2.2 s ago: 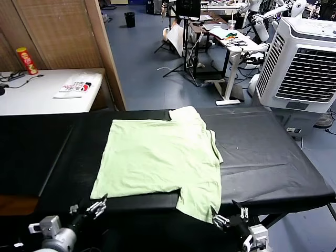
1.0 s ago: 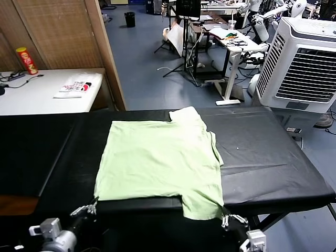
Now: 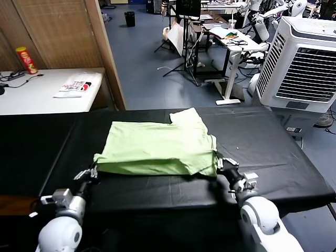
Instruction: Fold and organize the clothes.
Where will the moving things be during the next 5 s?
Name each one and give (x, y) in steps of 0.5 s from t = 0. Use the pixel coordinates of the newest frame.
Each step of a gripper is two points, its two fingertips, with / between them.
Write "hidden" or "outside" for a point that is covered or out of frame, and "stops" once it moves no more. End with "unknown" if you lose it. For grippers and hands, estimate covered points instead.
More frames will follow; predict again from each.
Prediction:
light green shirt: (162, 146) (162, 146) (162, 145) (162, 145) (162, 151) (161, 160) (160, 165) stops
robot's left gripper: (96, 161)/(97, 161) (86, 159)/(100, 157) (85, 166)/(104, 164) (95, 170)/(102, 168) (89, 174)/(91, 174) (83, 191)/(89, 191) (72, 178)/(95, 176) (88, 146)/(106, 143) (99, 135)/(115, 133) (104, 136)/(116, 134) (109, 132)/(110, 131)
robot's right gripper: (211, 142)/(210, 143) (221, 146)/(204, 151) (216, 161)/(202, 166) (212, 167)/(211, 167) (218, 180)/(216, 181) (227, 189)/(211, 197) (241, 160)/(220, 167) (239, 122)/(221, 125) (218, 121)/(202, 123) (202, 126)/(196, 127) (200, 123)/(199, 123)

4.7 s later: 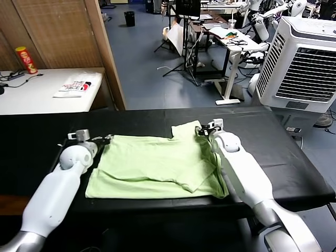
light green shirt: (160, 165) (157, 162) (154, 162) (152, 168) (151, 172) (151, 174) (151, 174) (151, 174) (151, 174) (149, 173) (148, 173)
robot's left gripper: (109, 136)/(113, 135) (106, 129)/(107, 129) (97, 133)/(98, 132) (90, 147)/(92, 147) (85, 160)/(87, 160) (84, 170)/(88, 170) (72, 167)/(93, 163) (82, 166)/(99, 162) (92, 161)/(93, 161) (85, 156)/(88, 155) (84, 159)/(100, 154)
robot's right gripper: (199, 127)/(198, 127) (200, 120)/(199, 120) (207, 130)/(206, 130) (211, 159)/(209, 159) (210, 168)/(208, 168) (213, 168)/(204, 171) (221, 143)/(203, 147) (208, 145)/(195, 148) (200, 146)/(199, 146) stops

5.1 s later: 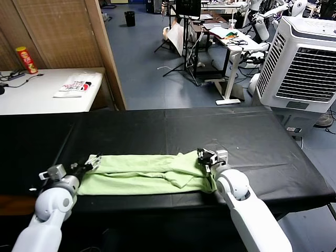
light green shirt: (148, 173) (146, 173) (145, 173) (144, 173) (144, 173) (141, 172) (134, 172) (130, 171) (141, 169) (150, 168) (150, 170)
robot's left gripper: (85, 159)/(101, 154) (91, 156)/(93, 156) (87, 155)/(90, 154) (73, 159)/(91, 153) (75, 177)/(93, 170) (84, 175)/(86, 175) (53, 170)/(55, 170) (99, 165)/(101, 165) (150, 160)/(152, 160) (161, 161)/(163, 161) (162, 163)/(178, 160)
robot's right gripper: (198, 148)/(197, 148) (200, 148)/(198, 148) (201, 147)/(199, 147) (213, 146)/(198, 149) (213, 150)/(194, 156) (213, 152)/(194, 157) (211, 153)/(192, 159) (217, 156)/(197, 161) (220, 160)/(201, 164) (218, 161)/(199, 165) (207, 159)/(188, 165)

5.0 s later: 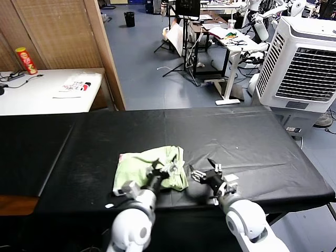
light green shirt: (150, 170) (150, 170) (150, 170) (150, 170) (150, 170) (133, 168) (106, 167) (78, 165) (92, 160) (123, 166) (129, 168)
robot's left gripper: (162, 163)/(178, 160) (103, 160)/(122, 156) (101, 169)/(117, 162) (113, 175)/(125, 167) (122, 172)/(123, 171) (106, 168)/(108, 167) (55, 155)/(57, 155) (39, 142)/(41, 142) (106, 143)/(108, 143) (152, 149)/(161, 150) (128, 148)/(149, 149)
robot's right gripper: (207, 159)/(188, 165) (178, 150)/(161, 160) (184, 144)/(167, 152) (188, 146)/(170, 155) (188, 148)/(170, 156) (190, 149)/(172, 158) (190, 150)/(172, 158) (193, 152)/(174, 160) (206, 155)/(186, 162) (203, 158)/(184, 164) (176, 156)/(159, 158)

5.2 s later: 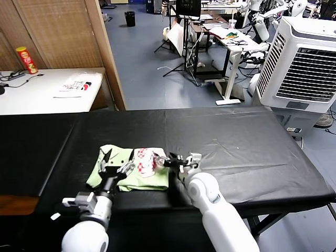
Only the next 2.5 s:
light green shirt: (129, 168) (137, 164) (144, 162) (149, 162) stops
robot's left gripper: (117, 151)/(138, 152) (108, 158)/(130, 157) (102, 161)/(124, 160) (97, 168)/(119, 167) (84, 195)/(108, 194) unknown
robot's right gripper: (171, 154)/(155, 155) (163, 152)/(160, 152) (175, 141)/(173, 142) (210, 140)/(193, 149) (242, 174)/(219, 179) unknown

